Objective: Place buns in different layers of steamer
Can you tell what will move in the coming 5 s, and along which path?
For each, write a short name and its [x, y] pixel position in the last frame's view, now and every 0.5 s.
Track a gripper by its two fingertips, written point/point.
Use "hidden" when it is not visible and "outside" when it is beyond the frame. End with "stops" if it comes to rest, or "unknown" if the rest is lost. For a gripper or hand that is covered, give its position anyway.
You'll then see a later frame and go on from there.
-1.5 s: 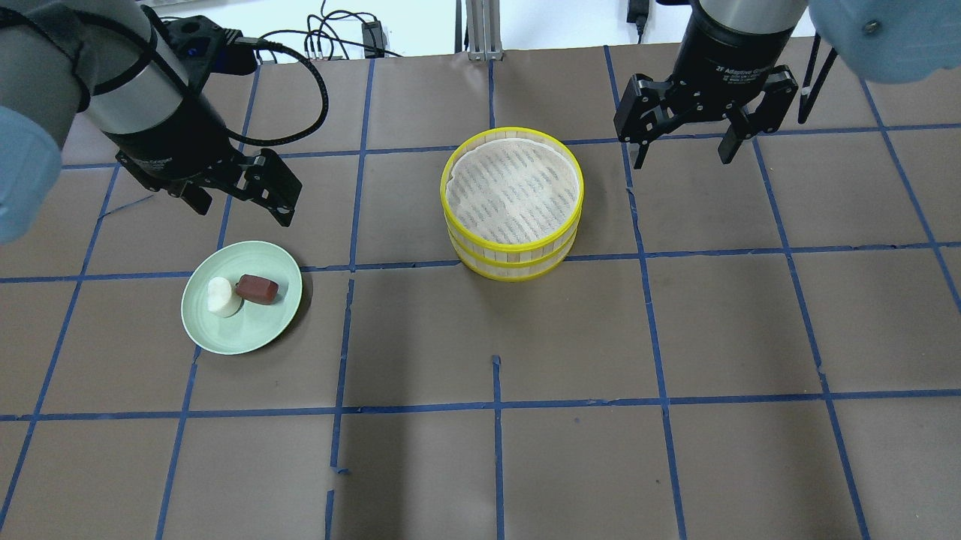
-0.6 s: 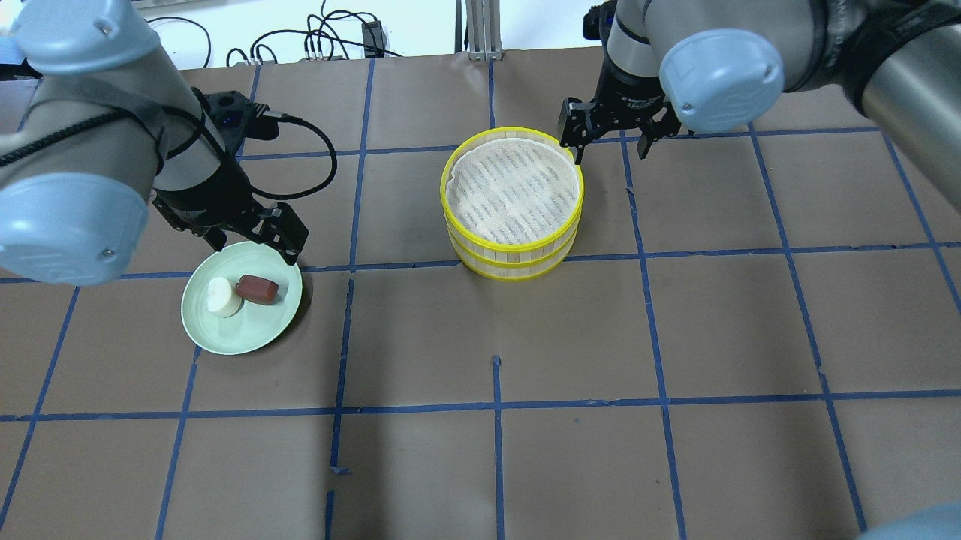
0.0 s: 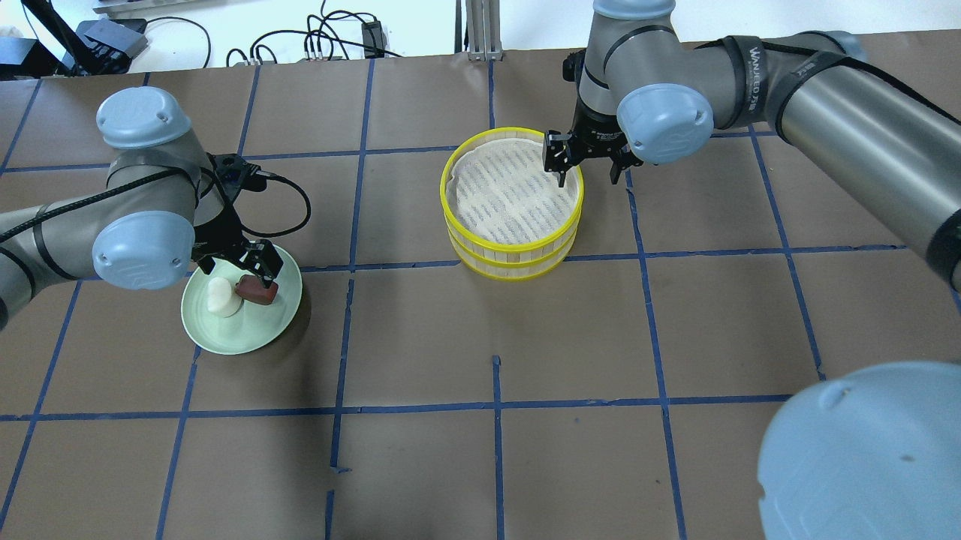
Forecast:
yellow steamer layer with cloth liner: [512, 197] [514, 200] [518, 201] [568, 173] [653, 153] [699, 148] [703, 153] [706, 157] [708, 161] [702, 165] [680, 169]
white bun: [222, 297] [222, 297] [222, 297] [222, 297] [222, 297] [238, 287] [299, 250] [360, 213] [423, 186] [494, 199] [548, 210]
robot's left gripper: [209, 269]/[264, 282] [175, 284]/[231, 297] [169, 293]/[221, 305] [182, 298]/[219, 306] [197, 300]/[221, 304] [211, 297]/[218, 298] [199, 271]/[201, 271] [258, 214]/[260, 214] [421, 182]/[423, 182] [500, 194]/[503, 193] [469, 201]/[512, 198]
robot's right gripper: [561, 180]/[612, 178] [573, 196]/[595, 195] [585, 195]/[590, 195] [635, 159]/[641, 158] [732, 134]/[738, 133] [781, 123]/[787, 121] [788, 128]/[795, 126] [785, 135]/[791, 133] [783, 137]/[789, 136] [778, 146]/[784, 144] [769, 148]/[776, 147]

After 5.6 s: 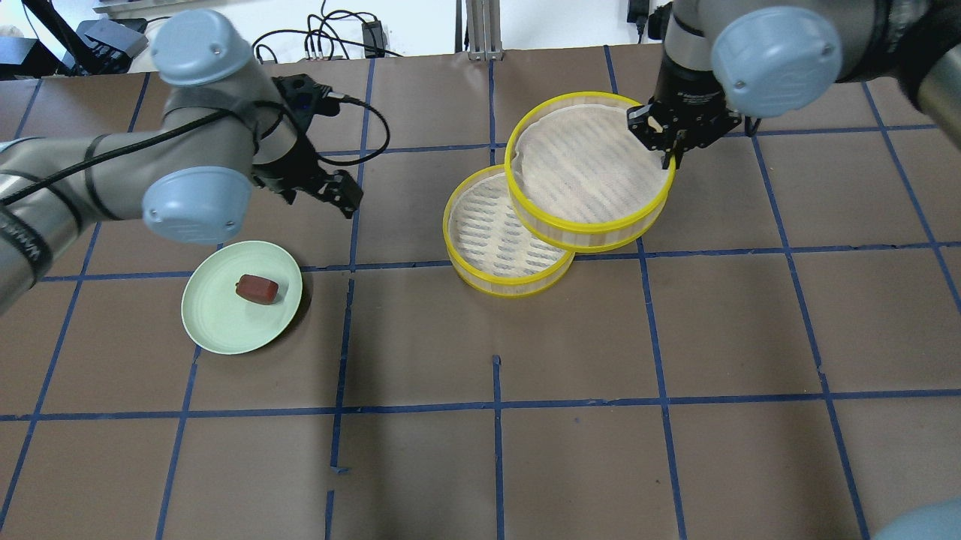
yellow steamer layer with cloth liner: [590, 172] [553, 188] [518, 203] [509, 206] stops
brown bun: [257, 289] [257, 289] [257, 289] [257, 286] [260, 253] [284, 197] [333, 175] hidden hidden hidden [500, 160]
robot's left gripper: [297, 199]/[352, 211] [220, 269]/[270, 283] [222, 288]/[270, 301] [236, 291]/[270, 299] [242, 260]/[250, 261] [270, 200]/[276, 201] [349, 177]/[356, 177] [427, 176]/[433, 175] [491, 189]/[499, 188] [458, 192]/[513, 184] [357, 172]/[418, 172]
robot's right gripper: [667, 163]/[673, 163] [594, 183]/[599, 183] [586, 204]/[591, 204] [576, 207]/[581, 207] [575, 213]/[580, 213] [576, 211]/[581, 211] [569, 210]/[589, 211] [572, 197]/[614, 198] [628, 163]/[694, 161] [653, 164]/[726, 159] [654, 166]/[727, 160]

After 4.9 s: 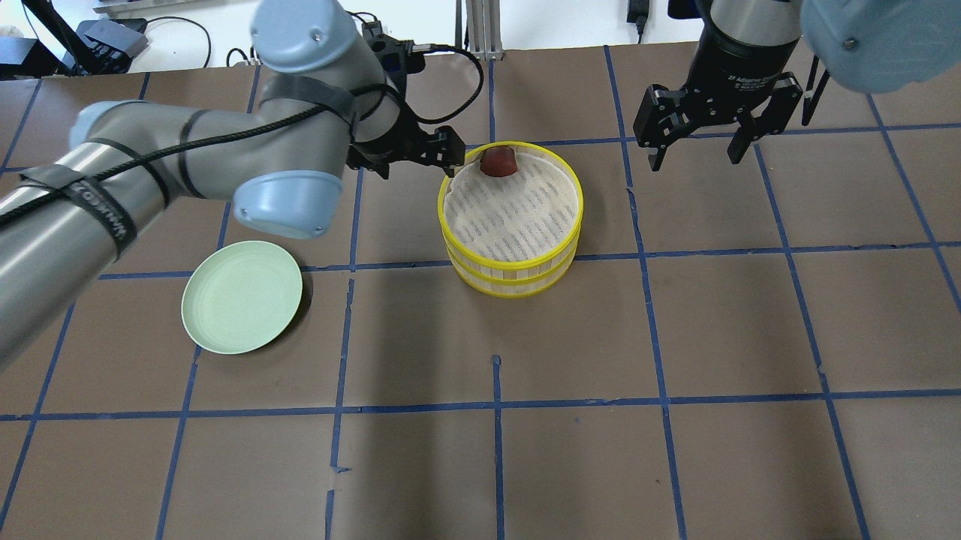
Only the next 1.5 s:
robot's left gripper: [388, 173]/[448, 171] [241, 187]/[311, 194] [182, 225]/[260, 237] [182, 236]/[261, 249]

